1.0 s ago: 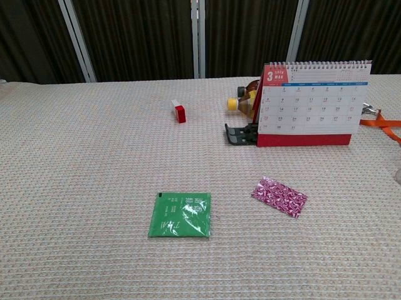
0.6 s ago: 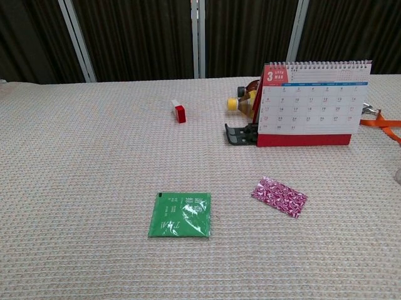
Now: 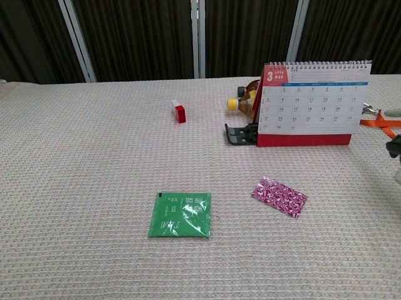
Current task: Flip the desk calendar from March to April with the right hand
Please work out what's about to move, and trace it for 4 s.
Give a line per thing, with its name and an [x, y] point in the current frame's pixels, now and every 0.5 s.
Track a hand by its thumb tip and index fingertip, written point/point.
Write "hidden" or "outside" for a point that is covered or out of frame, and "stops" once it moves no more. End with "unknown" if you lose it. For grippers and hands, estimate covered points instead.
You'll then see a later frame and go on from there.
desk calendar: [311, 104] [311, 104] [311, 104] [306, 102] [297, 101] [289, 98] stops
black plastic bracket: [243, 134] [243, 134] [243, 134] [242, 135] [234, 135] [226, 133] stops
right robot hand: [388, 149]/[384, 113] [354, 148]/[358, 132] [342, 147]/[348, 132] [322, 139]/[330, 126] [298, 131]/[305, 118] [288, 86]/[288, 73] [304, 34]/[298, 15] [312, 48]/[306, 17] [311, 81]/[305, 42]

